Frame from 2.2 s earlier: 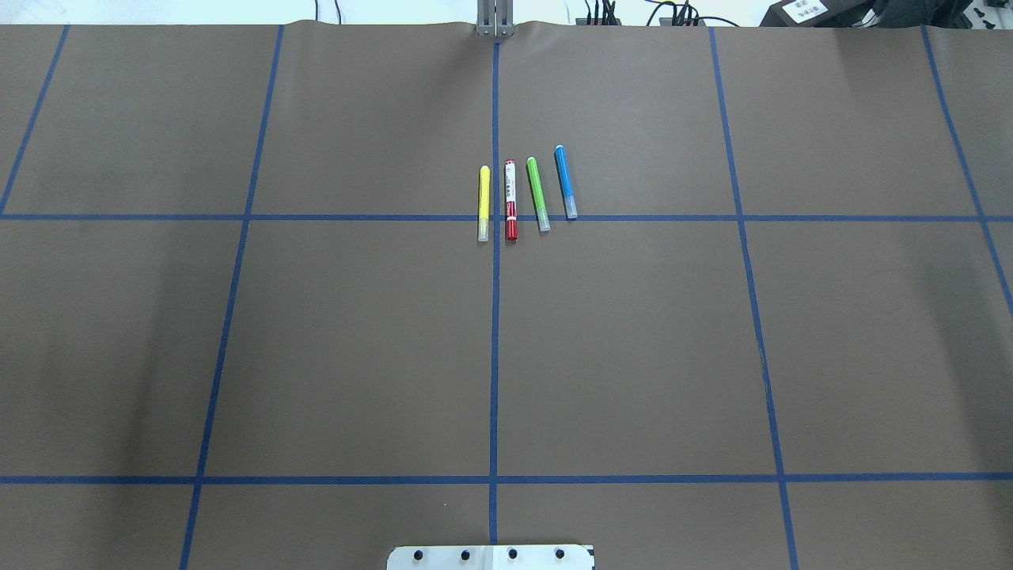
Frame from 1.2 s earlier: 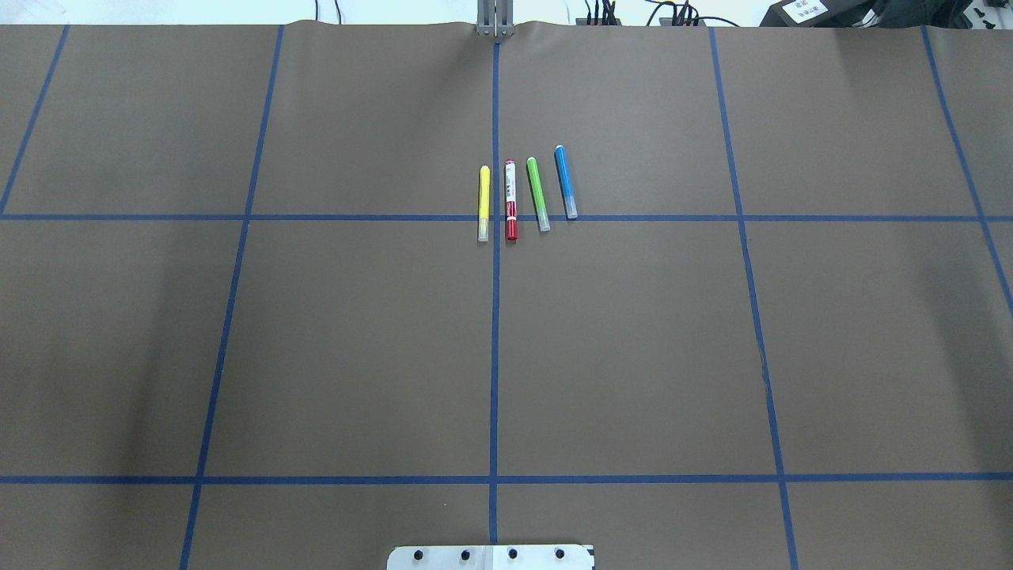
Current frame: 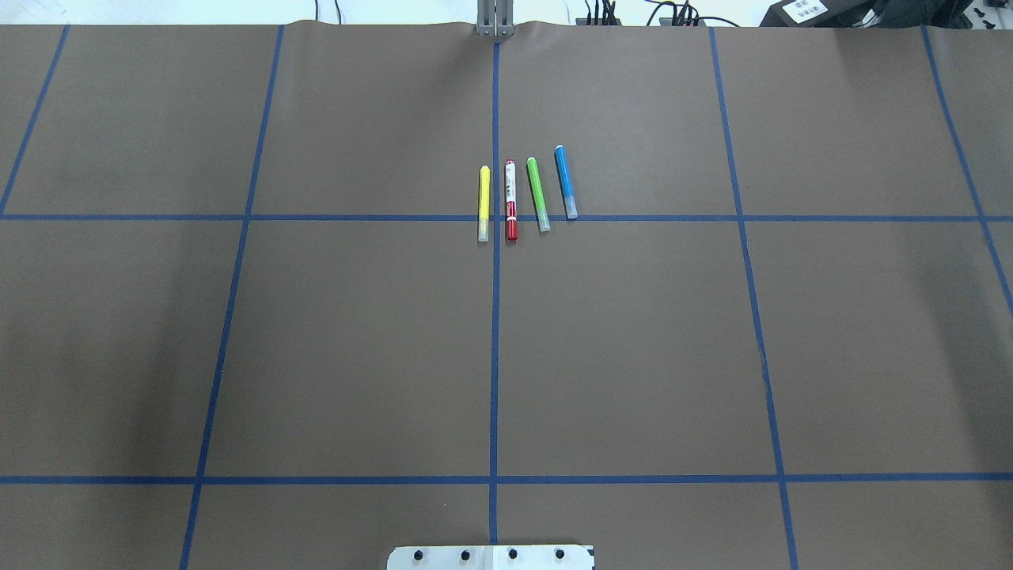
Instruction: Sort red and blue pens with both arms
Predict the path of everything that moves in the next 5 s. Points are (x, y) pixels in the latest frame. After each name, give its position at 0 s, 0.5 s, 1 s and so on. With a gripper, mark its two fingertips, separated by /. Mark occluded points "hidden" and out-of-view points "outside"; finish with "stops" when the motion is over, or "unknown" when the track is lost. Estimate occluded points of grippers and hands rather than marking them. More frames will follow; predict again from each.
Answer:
robot's left gripper: outside outside (13, 113)/(68, 133) (142, 115)/(196, 134) (237, 130)/(289, 153) (315, 141)/(370, 154) (418, 166)/(477, 173) (468, 192)/(523, 197) (480, 212)/(526, 215) (495, 219)/(533, 220) (498, 217)/(529, 219)
robot's right gripper: outside outside outside (950, 130)/(1011, 123) (927, 130)/(985, 123) (893, 138)/(951, 132) (840, 147)/(900, 145) (785, 160)/(842, 158) (757, 161)/(814, 158) stops

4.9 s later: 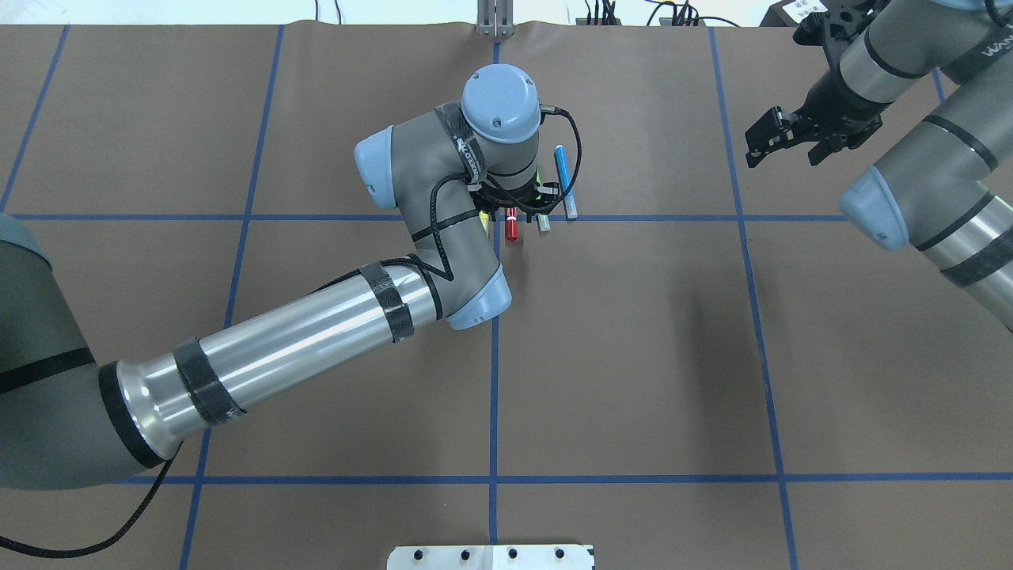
red and white marker: (511, 201) (511, 201) (511, 201) (511, 201) (512, 200) (513, 194) (489, 180) (443, 159) (385, 112) (365, 91) (362, 84)
robot's left gripper: (497, 217)/(530, 218) (499, 221)/(528, 222) (502, 224)/(525, 225) (502, 227)/(523, 228) (509, 230)/(520, 230) (514, 225)/(524, 225) (500, 203)/(511, 201) (446, 194)/(456, 191) (388, 141)/(399, 138) (370, 120)/(381, 117) (369, 114)/(380, 111)
robot's right gripper: (751, 163)/(808, 161) (750, 164)/(807, 162) (750, 164)/(807, 162) (747, 166)/(804, 165) (747, 167)/(803, 165) (746, 166)/(802, 165) (742, 163)/(799, 161) (737, 160)/(793, 158) (682, 152)/(738, 148) (586, 167)/(640, 167) (554, 181)/(604, 183)

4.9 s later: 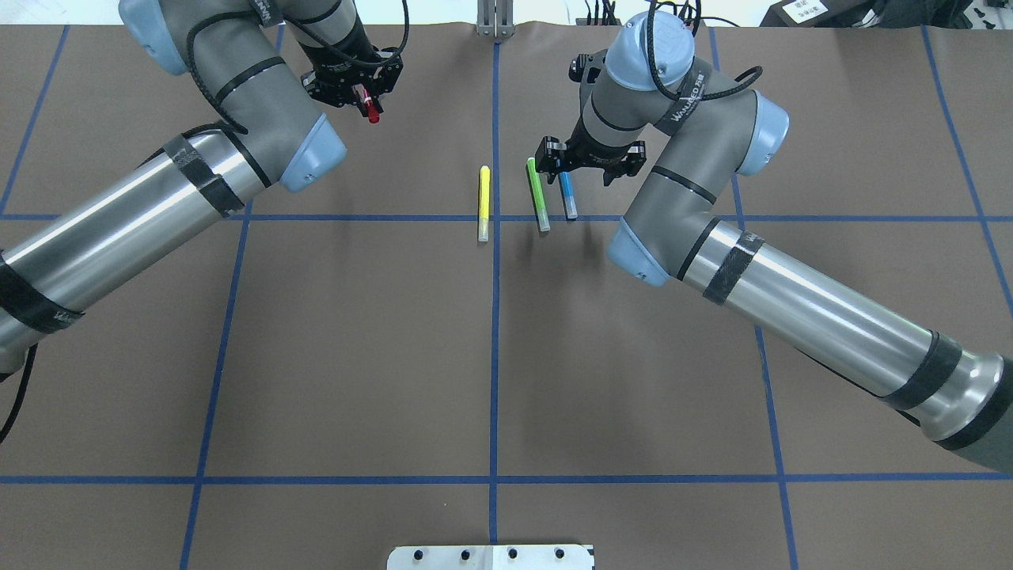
red and white marker: (362, 84) (362, 83) (362, 82) (361, 80) (359, 76) (357, 77) (355, 78) (340, 80) (244, 89) (97, 104) (2, 92)
blue marker: (565, 182) (565, 182) (565, 182) (565, 182) (565, 182) (568, 175) (571, 167) (586, 158) (660, 155) (755, 172) (850, 198)
robot's left gripper: (369, 115)/(380, 112) (369, 114)/(380, 111) (370, 112)/(381, 110) (369, 110)/(380, 107) (367, 107)/(378, 104) (367, 106)/(378, 103) (366, 107)/(377, 104) (352, 112)/(363, 110) (261, 113)/(272, 110) (93, 139)/(105, 138) outside
robot's right gripper: (553, 178)/(604, 180) (571, 190)/(603, 191) (572, 198)/(601, 199) (561, 209)/(590, 207) (564, 212)/(588, 210) (564, 214)/(583, 213) (563, 210)/(573, 209) (575, 191)/(585, 191) (645, 182)/(655, 183) (749, 209)/(760, 209) (848, 236)/(859, 236)

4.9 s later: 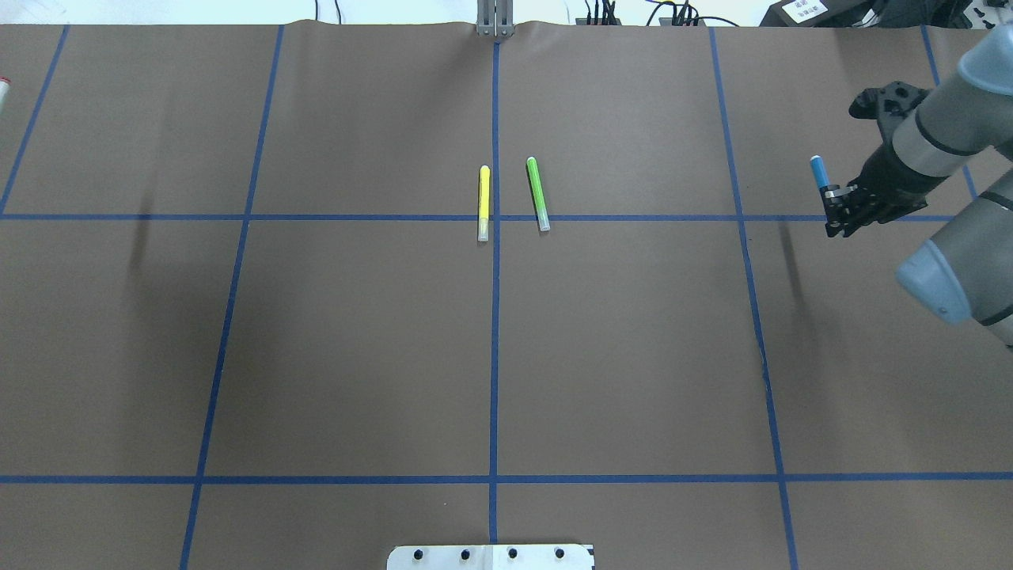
blue marker: (825, 195) (940, 211) (1007, 198) hidden hidden hidden hidden hidden hidden hidden hidden
robot's right gripper: (826, 231)/(837, 231) (942, 246)/(954, 247) outside outside outside outside outside outside outside stops

